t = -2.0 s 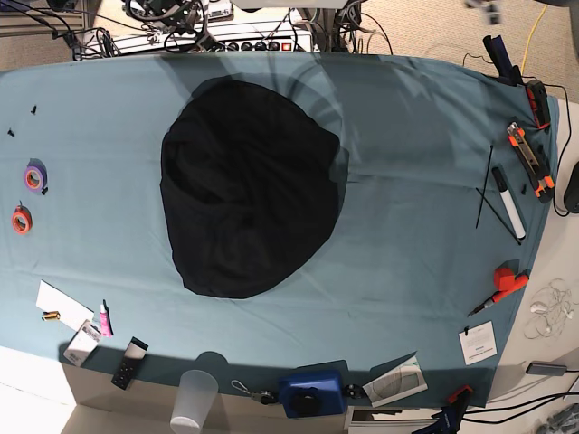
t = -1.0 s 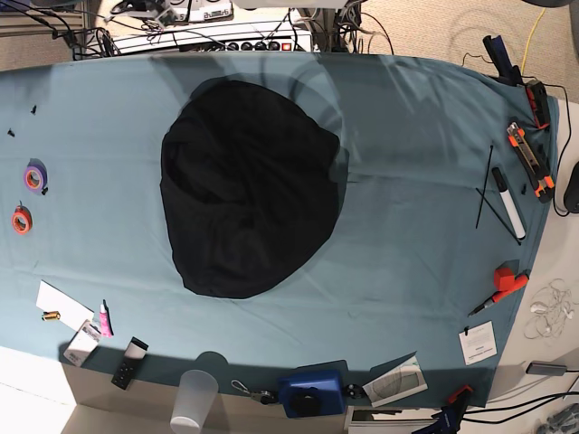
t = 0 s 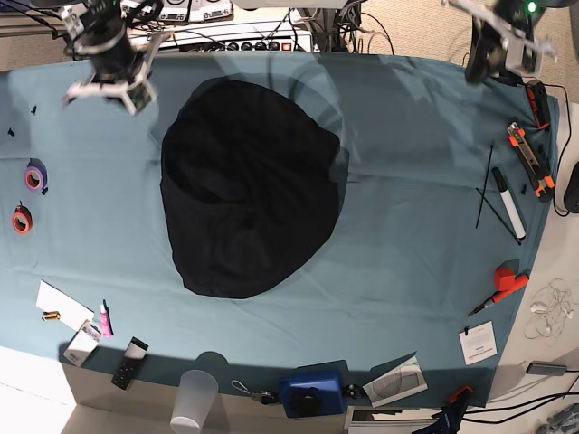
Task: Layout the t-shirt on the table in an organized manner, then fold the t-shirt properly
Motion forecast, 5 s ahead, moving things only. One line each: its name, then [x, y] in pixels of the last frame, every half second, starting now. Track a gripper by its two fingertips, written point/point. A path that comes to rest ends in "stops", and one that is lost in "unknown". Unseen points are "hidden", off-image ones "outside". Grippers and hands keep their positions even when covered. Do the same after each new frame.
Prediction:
black t-shirt: [246, 187] [246, 187] [246, 187] [245, 192] [242, 199] [239, 206] [236, 221] [276, 249] [297, 270] [243, 261] [218, 253]
robot's left gripper: [475, 88]/[474, 88] [489, 115]/[465, 105] [488, 117]/[465, 107] [488, 118]/[465, 108] [489, 119]/[465, 109] [489, 119]/[465, 109] [489, 119]/[465, 109] [489, 119]/[465, 110] [489, 119]/[465, 110] [491, 134]/[467, 124] [390, 179]/[366, 163]
robot's right gripper: [132, 101]/[131, 102] [136, 115]/[113, 128] [176, 144]/[154, 161] [205, 145]/[188, 164] [201, 159]/[200, 160] [184, 216]/[183, 217] [260, 262]/[259, 263] [350, 278]/[349, 280] [245, 426]/[243, 427] [94, 341]/[93, 341] [90, 270]/[89, 270]

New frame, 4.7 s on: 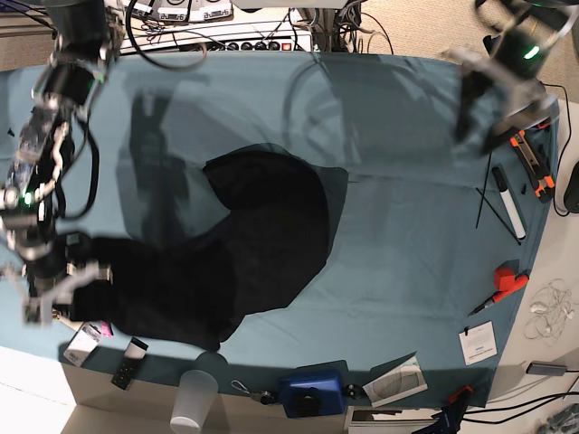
black t-shirt: [222, 258] [217, 251] [215, 250] [215, 250] [219, 252] [261, 289] [303, 325] [280, 297] [271, 266] [273, 250] [273, 248]
robot's left gripper: [477, 157]/[452, 145] [368, 200]/[331, 177] [345, 213]/[314, 198] [328, 220]/[300, 207] [324, 223]/[322, 223] [401, 308]/[399, 307] [471, 371]/[469, 371] [460, 323]/[458, 322] [435, 218]/[434, 217] [445, 205]/[423, 194] [455, 265]/[429, 251]
robot's right gripper: [78, 308]/[76, 308] [95, 254]/[94, 254] [94, 244]/[93, 244] [90, 243]/[89, 243] [90, 244]/[89, 244] [113, 269]/[112, 269] [136, 359]/[134, 359] [147, 304]/[146, 304] [133, 242]/[132, 242] [144, 205]/[131, 206] [119, 247]/[101, 250]

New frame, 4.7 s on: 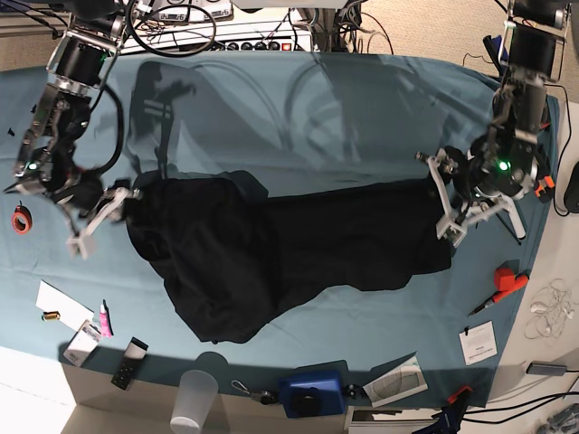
black t-shirt: [273, 248] [273, 248] [273, 248] [273, 248] [273, 248] [275, 248] [268, 240] [262, 235] stops
robot's left gripper: [452, 209]/[429, 198] [469, 245]/[443, 232] [534, 208]/[509, 201] outside outside outside outside/[569, 213] [437, 210]/[415, 193] [411, 275]/[385, 257] [372, 283]/[348, 270] [380, 283]/[360, 273]
robot's right gripper: [146, 210]/[131, 211] [121, 242]/[103, 246] [192, 221]/[175, 231] [221, 221]/[204, 232] [193, 237]/[192, 238] [157, 246]/[156, 246] [65, 206]/[64, 206] [77, 186]/[77, 186] [80, 176]/[79, 176] [93, 163]/[84, 165] [92, 163]/[82, 164]

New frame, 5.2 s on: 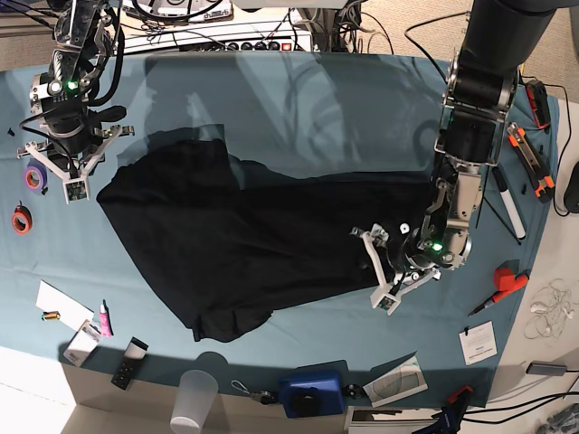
black t-shirt: [262, 235] [262, 235] [262, 235] [266, 235] [276, 235] [297, 234] [310, 233] [311, 235] [308, 239] [308, 235] [302, 218]
robot's left gripper: [379, 277]/[359, 268] [367, 278]/[348, 269] [354, 263]/[353, 263] [410, 300]/[409, 299] [455, 206]/[454, 205] [498, 237]/[496, 236] [524, 234]/[522, 233] [502, 237]/[500, 237] [480, 228]/[478, 228] [476, 186]/[474, 186] [467, 118]/[465, 117]
robot's right gripper: [91, 161]/[81, 163] [91, 161]/[81, 163] [91, 161]/[81, 163] [91, 164]/[81, 165] [96, 160]/[87, 162] [142, 159]/[133, 161] [230, 145]/[209, 158] [245, 154]/[226, 167] [204, 157]/[202, 158] [146, 206]/[145, 207] [107, 155]/[105, 155]

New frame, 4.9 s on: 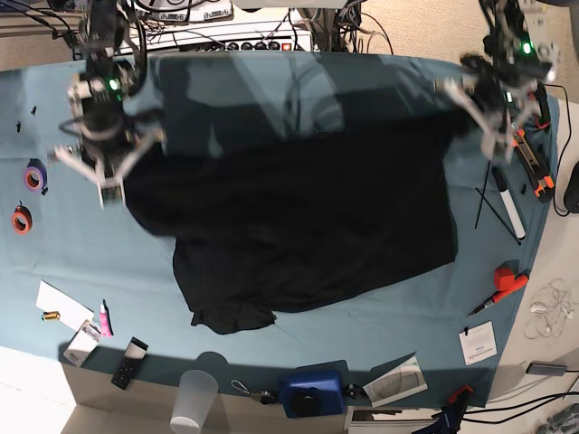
black t-shirt: [303, 220] [297, 212] [298, 245] [334, 296] [349, 312] [334, 298] [326, 284] [351, 250] [375, 215] [382, 208] [385, 208]
long black zip tie: [485, 186] [485, 186] [485, 186] [485, 186] [485, 186] [485, 186] [485, 186] hidden hidden hidden [497, 150]
robot's left gripper: [469, 133]/[468, 133] [473, 154]/[471, 154] [471, 268]/[469, 268] [481, 425]/[480, 426] outside [450, 393]/[449, 393] [424, 246]/[423, 245] [393, 137]/[391, 136] [446, 76]/[445, 76] [455, 72]/[453, 72] [455, 75]/[453, 75]
robot's right gripper: [113, 170]/[111, 171] [106, 159]/[104, 159] [100, 264]/[98, 264] [61, 422]/[61, 422] outside [109, 356]/[108, 355] [92, 310]/[91, 310] [139, 242]/[138, 243] [198, 237]/[181, 248] [258, 275]/[247, 292] [252, 284]/[251, 285]

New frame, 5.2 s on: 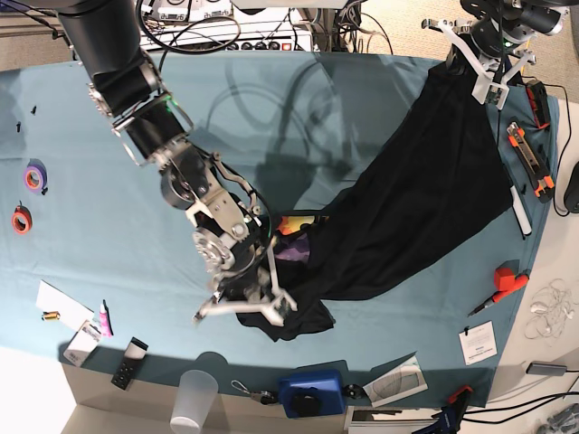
black t-shirt: [385, 208] [382, 212] [356, 226] [317, 244] [294, 312] [293, 367] [362, 366] [359, 344] [357, 294] [367, 229] [380, 224]
robot's left gripper: [455, 76]/[453, 75] [455, 77]/[453, 76] [463, 161]/[461, 161] [436, 252]/[434, 251] [433, 404]/[432, 404] outside outside [466, 375]/[465, 375] [367, 191]/[366, 191] [379, 67]/[378, 67] [475, 71]/[473, 71]
robot's right gripper: [238, 300]/[237, 301] [220, 329]/[220, 329] [110, 333]/[109, 333] [85, 291]/[84, 291] [79, 352]/[78, 352] outside outside [99, 403]/[98, 403] [155, 259]/[154, 259] [169, 247]/[169, 247] [225, 254]/[216, 256]

